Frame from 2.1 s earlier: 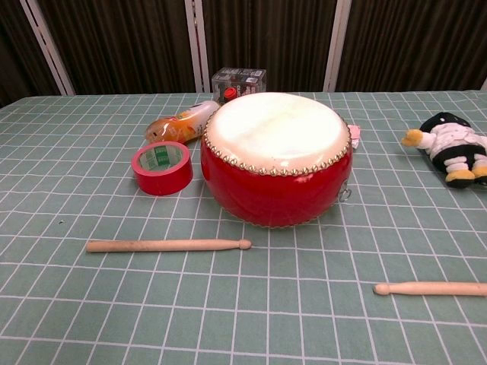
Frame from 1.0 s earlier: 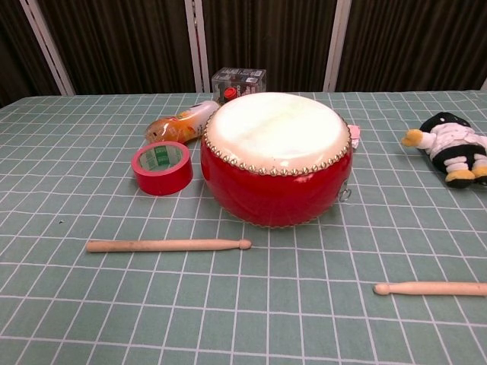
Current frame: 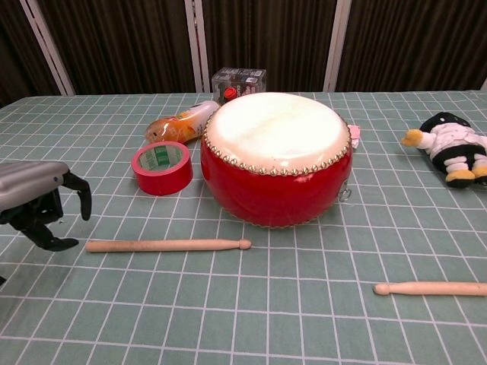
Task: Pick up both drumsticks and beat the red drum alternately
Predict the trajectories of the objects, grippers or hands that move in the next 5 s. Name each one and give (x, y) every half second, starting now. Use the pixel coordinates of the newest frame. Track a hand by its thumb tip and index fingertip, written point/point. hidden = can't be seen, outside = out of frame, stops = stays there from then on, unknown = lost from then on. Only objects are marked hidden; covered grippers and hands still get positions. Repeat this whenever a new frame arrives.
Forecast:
wooden drumstick: (168, 246) (168, 246) (169, 246) (160, 238) (94, 180) (44, 120) (33, 106) (34, 109) (34, 109) (34, 107) (33, 99)
wooden drumstick: (440, 289) (440, 289) (440, 289) (440, 289) (440, 289) (440, 289) (440, 289) (440, 289) (440, 288) (441, 261) (441, 196)
left robot hand: (77, 243)/(86, 218) (103, 248)/(111, 227) (122, 259)/(128, 239) (114, 246)/(117, 231) (50, 194)/(50, 179) outside outside outside outside outside outside

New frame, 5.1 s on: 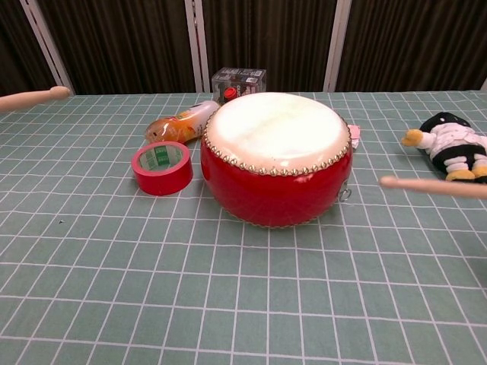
wooden drumstick: (33, 98) (25, 57) (14, 7) (9, 2) (29, 4) (56, 5) (70, 9) (102, 6) (180, 14) (222, 72) (219, 69)
wooden drumstick: (441, 187) (440, 107) (421, 63) (408, 83) (394, 53) (397, 50) (403, 106) (419, 65) (430, 34) (444, 29) (447, 24)
left robot hand: outside outside outside outside outside (46, 18)/(36, 3) (38, 29)/(30, 12) (61, 28)/(54, 11) (134, 33)/(130, 16) (176, 77)/(181, 59) (173, 74)/(179, 55)
right robot hand: outside outside (479, 71)/(482, 56) (457, 92)/(459, 75) (436, 63)/(439, 47) (439, 63)/(438, 47) (445, 118)/(435, 101) (467, 71)/(465, 53) outside outside outside

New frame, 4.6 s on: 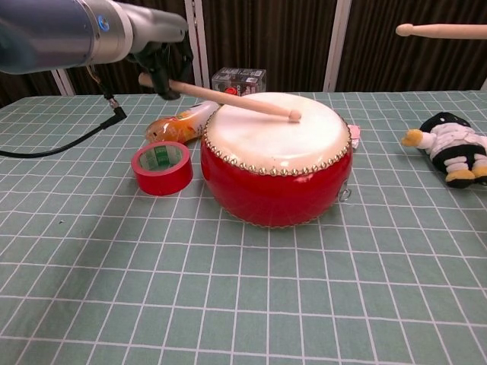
wooden drumstick: (221, 97) (219, 59) hidden hidden (80, 2) (110, 1) (196, 9) (167, 102) (159, 93) (149, 88) (119, 135)
wooden drumstick: (448, 31) (446, 22) hidden (396, 49) (410, 100) (434, 108) (453, 116) (467, 143) (471, 133) (472, 121) hidden
left robot hand: (177, 97)/(184, 79) (172, 66)/(178, 46) outside outside (85, 8)/(78, 0) (105, 11)/(100, 0) (156, 29)/(154, 11) (124, 116)/(130, 100) (115, 108)/(119, 90) (103, 104)/(105, 86) (72, 151)/(75, 133)
right robot hand: outside outside outside (436, 59)/(435, 40) (455, 113)/(441, 94) outside outside outside outside outside outside

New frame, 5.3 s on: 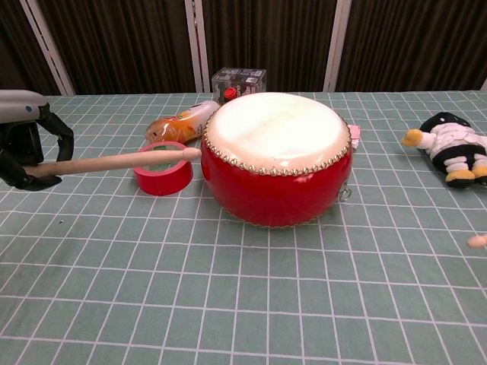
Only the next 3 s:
wooden drumstick: (103, 163) (116, 187) (147, 220) (157, 255) stops
wooden drumstick: (479, 241) (464, 247) (463, 254) (460, 258) (466, 286) (481, 324) (480, 319)
left robot hand: (60, 179)/(62, 162) (73, 200)/(75, 184) (103, 224)/(108, 210) (70, 226)/(104, 170) (26, 190)/(53, 132) (0, 171)/(16, 119) outside

